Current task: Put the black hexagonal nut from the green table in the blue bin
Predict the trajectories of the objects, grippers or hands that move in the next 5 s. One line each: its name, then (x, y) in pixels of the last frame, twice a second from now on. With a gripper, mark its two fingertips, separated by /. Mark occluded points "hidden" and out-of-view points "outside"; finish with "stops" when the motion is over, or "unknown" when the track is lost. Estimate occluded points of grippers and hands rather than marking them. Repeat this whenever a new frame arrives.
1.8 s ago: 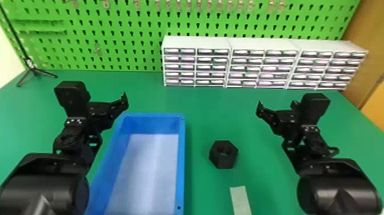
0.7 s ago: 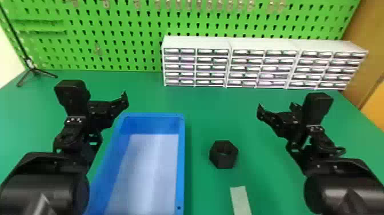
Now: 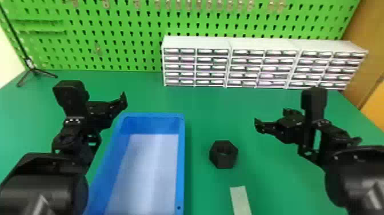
robot's right gripper: (255, 119)/(281, 111) (243, 130)/(265, 115) (232, 145)/(249, 124) (235, 156)/(248, 131) (245, 167)/(253, 140) (247, 168)/(254, 140) (247, 167)/(254, 139) (247, 166)/(254, 138) (242, 164)/(248, 136) (226, 163)/(230, 134) (216, 170)/(220, 142)

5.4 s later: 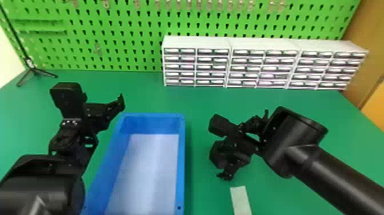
black hexagonal nut: (223, 154) (224, 154) (223, 154) (222, 154) (222, 150) (222, 130) (202, 119) (176, 112) (155, 117) (146, 126) (148, 132)
robot's right gripper: (218, 176)/(221, 150) (219, 179)/(222, 153) (216, 175)/(219, 159) (217, 170)/(218, 163) (218, 165)/(219, 159) (217, 144)/(218, 139) (196, 131)/(198, 127) (165, 123)/(167, 119) (145, 131)/(147, 125) (141, 147)/(142, 140) (145, 151)/(145, 144)

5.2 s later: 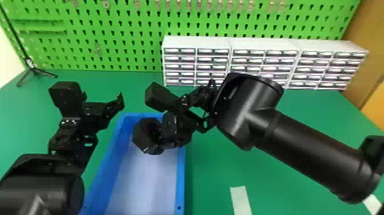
black hexagonal nut: (149, 134) (139, 171) (135, 188) (140, 175) (145, 168) stops
robot's right gripper: (145, 151)/(146, 144) (147, 155)/(147, 140) (153, 160)/(153, 128) (154, 160)/(154, 128) (156, 153)/(158, 122) (169, 125)/(177, 100) (190, 103)/(206, 87) (212, 92)/(235, 82) (226, 93)/(253, 88) (238, 95)/(267, 94) (240, 100)/(270, 101)

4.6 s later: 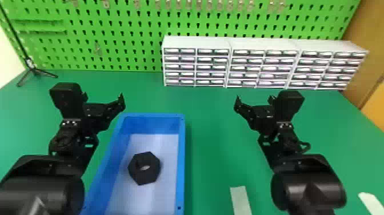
robot's left gripper: (86, 93)/(120, 94) (84, 94)/(119, 95) (86, 97)/(120, 98) (90, 98)/(124, 99) (91, 98)/(125, 99) stops
robot's right gripper: (239, 96)/(268, 96) (241, 102)/(271, 102) (245, 105)/(275, 106) (248, 106)/(278, 107) (249, 106)/(279, 107) (250, 106)/(280, 108) (251, 107)/(281, 109) (251, 107)/(281, 109) (252, 106)/(283, 108) stops

